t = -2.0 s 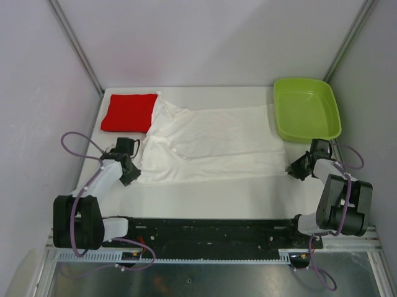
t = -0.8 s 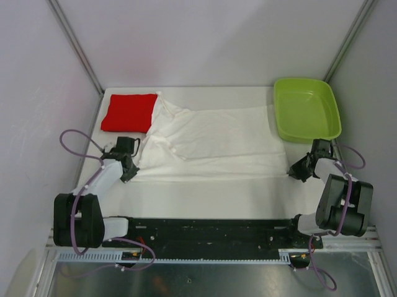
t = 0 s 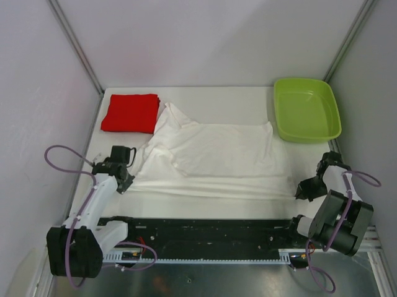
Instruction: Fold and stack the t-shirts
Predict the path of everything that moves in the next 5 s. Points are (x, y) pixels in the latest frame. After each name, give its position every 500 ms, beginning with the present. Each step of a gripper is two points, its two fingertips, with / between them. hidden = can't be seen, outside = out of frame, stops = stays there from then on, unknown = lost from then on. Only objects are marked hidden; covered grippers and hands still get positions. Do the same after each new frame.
robot's left gripper: (124, 187)/(124, 187) (117, 194)/(128, 182) (142, 151)/(151, 149) (153, 147)/(160, 146) (155, 148)/(160, 148) (157, 146)/(159, 146) (158, 146)/(158, 146) (157, 145)/(157, 145) (154, 141)/(154, 141) (152, 140)/(155, 139) (154, 132)/(161, 131)
robot's right gripper: (297, 198)/(297, 198) (296, 194)/(303, 206) (255, 157)/(265, 163) (200, 154)/(208, 155) (179, 156)/(186, 156) (174, 161)/(181, 161) (174, 164)/(180, 164) (177, 165)/(177, 165) (176, 155)/(176, 155) (177, 151)/(184, 149) (197, 149)/(204, 148)

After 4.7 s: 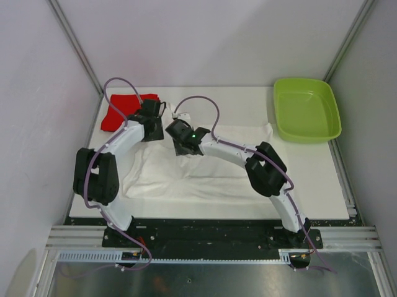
folded red t-shirt: (130, 113) (130, 113) (130, 113) (130, 113) (130, 113) (130, 113) (130, 113) (128, 112) (124, 111) stops
robot's left gripper: (150, 140)/(159, 138) (157, 125)/(162, 124) (155, 123)/(160, 122) (147, 118)/(152, 117) (147, 120)/(152, 119) (155, 122)/(160, 120) (151, 122)/(156, 121) (149, 121)/(154, 119) (141, 117)/(147, 115) (156, 118)/(161, 117) (153, 125)/(158, 124)
robot's right gripper: (181, 150)/(189, 148) (202, 141)/(210, 141) (202, 139)/(209, 139) (204, 139)/(210, 139) (207, 139)/(214, 139) (208, 138)/(215, 138) (209, 139)/(216, 139) (210, 139)/(217, 139) (212, 138)/(219, 138) (215, 136)/(222, 137) (218, 138)/(225, 138)

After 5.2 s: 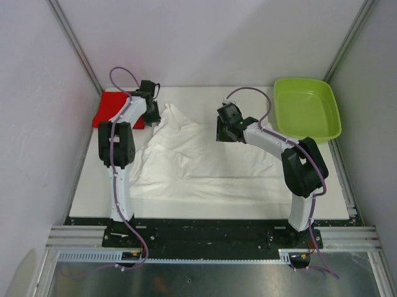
robot's left gripper: (153, 126)/(158, 125) (154, 127)/(157, 126) (155, 125)/(155, 125) (151, 116)/(151, 116) (145, 121)/(145, 121) (141, 124)/(141, 124) (143, 124)/(143, 124) stops
robot's right gripper: (219, 138)/(225, 139) (219, 137)/(226, 137) (222, 136)/(229, 136) (227, 134)/(233, 135) (249, 132)/(256, 133) (265, 130)/(271, 133) (275, 127)/(281, 130) (270, 116)/(276, 118) (269, 116)/(275, 118) stops

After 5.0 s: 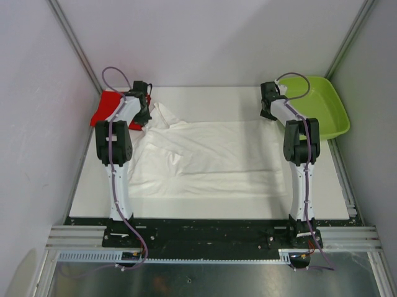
robot's left gripper: (144, 125)/(144, 125) (144, 125)/(144, 125) (144, 125)/(144, 125) (144, 125)/(144, 125) (144, 124)/(144, 124) (141, 117)/(141, 117) stops
robot's right gripper: (268, 117)/(272, 119) (267, 117)/(272, 119) (268, 118)/(273, 119) (269, 121)/(271, 121) (272, 119)/(272, 119) (275, 111)/(275, 111) (270, 117)/(274, 118) (269, 118)/(273, 119) (269, 120)/(272, 121) (271, 120)/(271, 120) (268, 117)/(273, 119)

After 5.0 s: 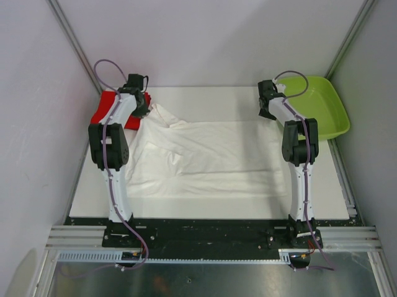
white t-shirt: (205, 157) (205, 157) (205, 157) (205, 157) (205, 157) (204, 159) (203, 165) (202, 168) stops
robot's left gripper: (142, 117)/(142, 117) (142, 117)/(142, 117) (142, 117)/(142, 117) (142, 118)/(142, 118) (138, 115)/(138, 115) (134, 123)/(134, 123) (131, 141)/(131, 141) (131, 151)/(131, 151) (129, 151)/(138, 148) (145, 133)/(151, 131) (146, 137)/(152, 134)
robot's right gripper: (268, 117)/(273, 119) (269, 119)/(271, 119) (272, 119)/(272, 119) (274, 120)/(274, 120) (276, 116)/(276, 116) (280, 121)/(280, 121) (282, 140)/(282, 140) (280, 151)/(280, 151) (278, 154)/(278, 154) stops

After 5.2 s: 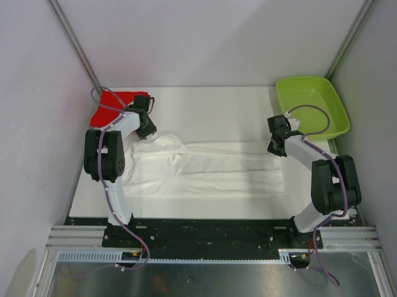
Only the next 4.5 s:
robot's left gripper: (147, 138)/(153, 134) (149, 137)/(153, 134) (151, 132)/(151, 132) (147, 137)/(152, 134) (150, 137)/(151, 136) (152, 135)/(152, 135) (146, 134)/(146, 134) (139, 147)/(139, 147) (139, 157)/(139, 157) (138, 159)/(138, 159)

